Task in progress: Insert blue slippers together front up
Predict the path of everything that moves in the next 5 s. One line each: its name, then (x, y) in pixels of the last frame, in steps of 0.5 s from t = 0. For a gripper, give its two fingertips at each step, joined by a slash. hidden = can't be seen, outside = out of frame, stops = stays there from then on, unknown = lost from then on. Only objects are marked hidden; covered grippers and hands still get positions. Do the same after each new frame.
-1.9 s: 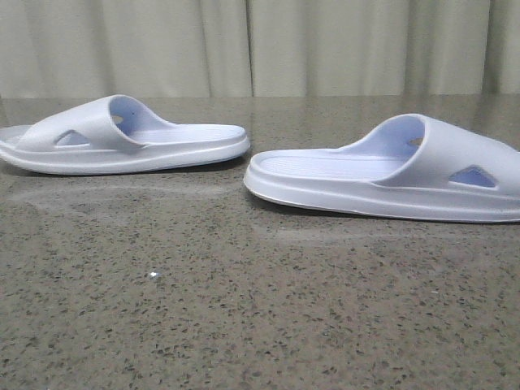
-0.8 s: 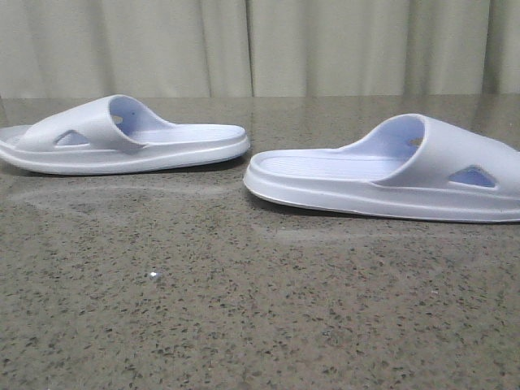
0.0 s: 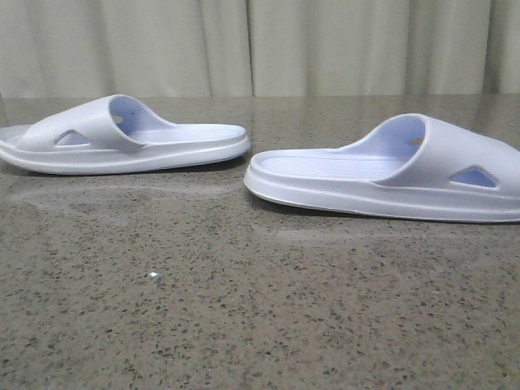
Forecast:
light blue slipper: (120, 141) (120, 141) (120, 141) (120, 141) (120, 141) (120, 141) (120, 141) (121, 141) (125, 141) (90, 95) (102, 37)
light blue slipper: (393, 174) (393, 174) (393, 174) (393, 174) (393, 174) (391, 173) (388, 172) (388, 172) (388, 172) (383, 107) hidden
left gripper: outside outside outside outside outside outside outside (19, 114)/(1, 152) (30, 128)/(4, 150) outside outside

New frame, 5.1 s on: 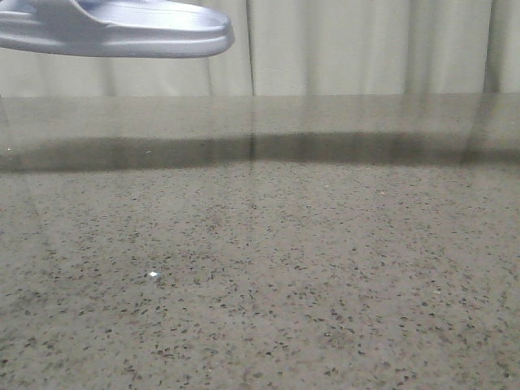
light blue slipper: (107, 26) (140, 24) (165, 36) (154, 55) (167, 47) (171, 119) (184, 140) (187, 145) stops
light blue slipper: hidden (326, 7) (301, 27) (252, 55) (288, 24) (278, 115) (274, 108) stops
left gripper: outside outside outside outside (62, 2)/(31, 15) (87, 71)/(55, 82) (97, 75)/(58, 110) outside outside outside outside
right gripper: outside outside (404, 23)/(431, 37) (324, 59)/(351, 70) (367, 11)/(368, 59) (457, 0)/(453, 30) (457, 0)/(452, 31) outside outside outside outside

